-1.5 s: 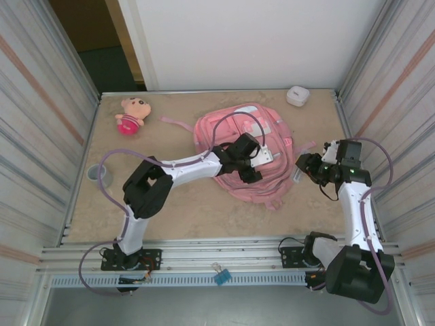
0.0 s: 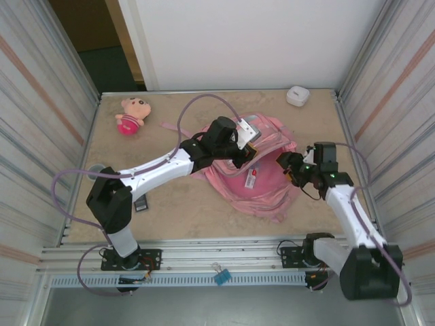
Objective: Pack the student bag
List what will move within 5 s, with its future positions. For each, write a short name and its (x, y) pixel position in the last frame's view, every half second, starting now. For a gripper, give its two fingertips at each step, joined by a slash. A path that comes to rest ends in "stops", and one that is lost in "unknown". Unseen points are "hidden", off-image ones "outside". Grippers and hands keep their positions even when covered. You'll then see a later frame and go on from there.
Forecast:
robot's left gripper: (255, 149)/(256, 150) (251, 169)/(258, 178) (223, 157)/(240, 166) (148, 188)/(167, 174) (141, 204)/(158, 188) (168, 184)/(184, 177) (201, 161)/(212, 162) (210, 168)/(214, 169) (210, 170)/(210, 170) (210, 171)/(210, 171) (214, 173)/(215, 173)
robot's right gripper: (275, 160)/(282, 171) (292, 157)/(301, 166) (260, 155)/(272, 157) (225, 159)/(237, 157) (222, 162)/(235, 160) (255, 154)/(270, 157) (251, 164)/(266, 160) (252, 166)/(266, 162) (243, 179)/(255, 169) (239, 198)/(245, 179) (238, 182)/(238, 181)

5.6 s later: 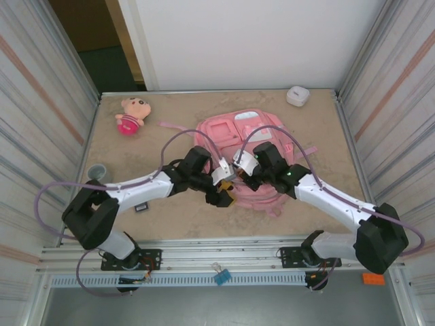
pink backpack: (244, 158) (244, 166) (244, 165) (244, 165) (244, 164) (243, 164) (242, 163) (232, 161) (226, 161) (228, 160) (231, 159)
robot's left gripper: (233, 188)/(236, 200) (225, 170)/(226, 194) (228, 181)/(228, 181) (231, 182)/(231, 182) (231, 182)/(231, 182) (231, 182)/(231, 182) (231, 179)/(231, 179) (227, 178)/(227, 178) (216, 179)/(219, 186) (229, 174)/(233, 194) (233, 164)/(237, 187)
robot's right gripper: (239, 173)/(239, 172) (240, 184)/(240, 183) (244, 182)/(246, 178) (252, 173)/(261, 168) (242, 196)/(253, 192) (244, 193)/(252, 190) (248, 189)/(249, 189) (256, 185)/(256, 184) (255, 190)/(256, 190) (253, 195)/(254, 195) (253, 194)/(254, 194)

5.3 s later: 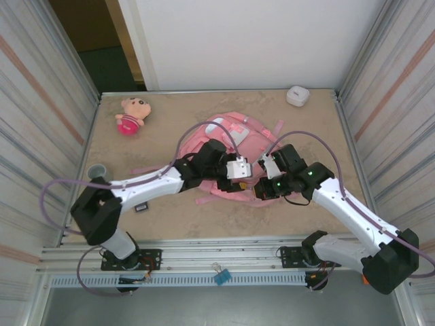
pink backpack: (233, 159) (231, 160) (227, 163) (224, 165) (224, 165) (224, 165) (224, 165) (224, 165) (223, 169) (221, 173) (220, 174)
robot's left gripper: (244, 164)/(246, 184) (243, 173)/(243, 175) (223, 176)/(224, 190) (247, 171)/(251, 189) (243, 189)/(243, 189) (224, 180)/(226, 194) (241, 170)/(246, 189) (247, 176)/(248, 182) (231, 183)/(231, 184) (225, 191)/(225, 191) (237, 170)/(242, 192)
robot's right gripper: (253, 194)/(254, 194) (264, 187)/(264, 187) (263, 186)/(263, 187) (261, 186)/(262, 186) (262, 189)/(262, 189) (263, 187)/(263, 187) (263, 187)/(263, 187) (265, 186)/(265, 186) (274, 179)/(274, 179) (267, 170)/(268, 170) (269, 173)/(270, 173)

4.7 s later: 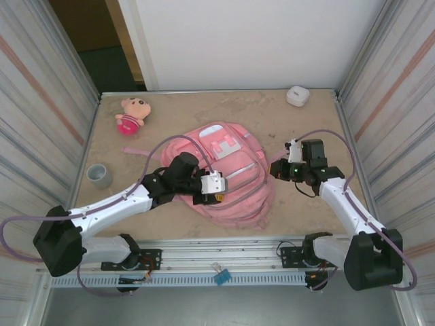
pink backpack: (220, 174) (220, 174) (220, 174) (214, 179) (211, 181) (211, 181) (211, 180) (213, 185) (216, 183) (222, 174) (229, 169)
robot's left gripper: (223, 183)/(224, 196) (242, 169)/(249, 190) (245, 184)/(245, 184) (230, 187)/(230, 188) (218, 185)/(218, 186) (216, 185)/(216, 186) (216, 185)/(216, 186) (218, 189)/(217, 190) (218, 194)/(218, 195) (228, 170)/(228, 177) (200, 149)/(216, 164)
robot's right gripper: (268, 169)/(268, 169) (270, 174)/(270, 174) (272, 174)/(273, 174) (264, 170)/(269, 172) (247, 189)/(255, 180) (239, 205)/(242, 197) (245, 196)/(246, 195) (254, 181)/(254, 181) (249, 166)/(250, 166) (264, 152)/(269, 151) (255, 146)/(267, 143)

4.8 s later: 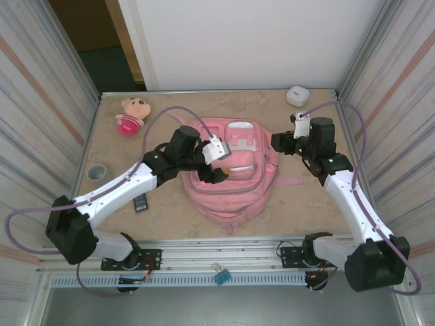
robot's left gripper: (222, 153)/(230, 171) (164, 169)/(186, 169) (158, 182)/(179, 177) (221, 169)/(229, 189) (233, 180)/(234, 190) (218, 182)/(219, 183) (215, 179)/(215, 180) (215, 177)/(215, 178) (216, 176)/(216, 177) (220, 175)/(220, 176) (222, 174)/(222, 175)
robot's right gripper: (271, 136)/(284, 133) (230, 169)/(241, 167) (234, 179)/(247, 177) (275, 150)/(291, 148) (274, 159)/(290, 156) (257, 170)/(268, 164) (242, 176)/(246, 164) (240, 178)/(241, 173) (242, 176)/(242, 174) (242, 181)/(242, 180) (244, 179)/(244, 178)

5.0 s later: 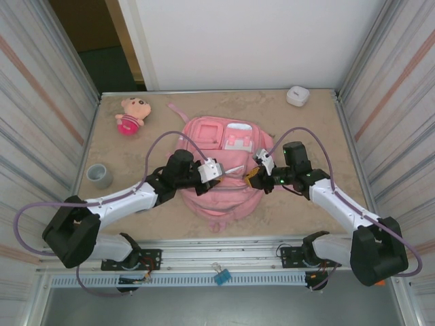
robot's left gripper: (222, 174)/(222, 175) (226, 173)/(226, 174) (228, 170)/(228, 171) (229, 171)/(229, 172) (229, 174)/(229, 175) (227, 177)/(227, 179) (221, 172)/(222, 177) (209, 173)/(219, 178) (224, 184)/(235, 184) (234, 181)/(238, 180) (228, 179)/(228, 179)
robot's right gripper: (244, 179)/(245, 178) (235, 181)/(235, 180) (250, 171)/(255, 171) (246, 165)/(251, 170) (245, 162)/(248, 168) (241, 167)/(244, 172) (239, 169)/(240, 170) (240, 167)/(240, 168) (239, 166)/(240, 168) (239, 167)/(240, 168) (243, 165)/(244, 167)

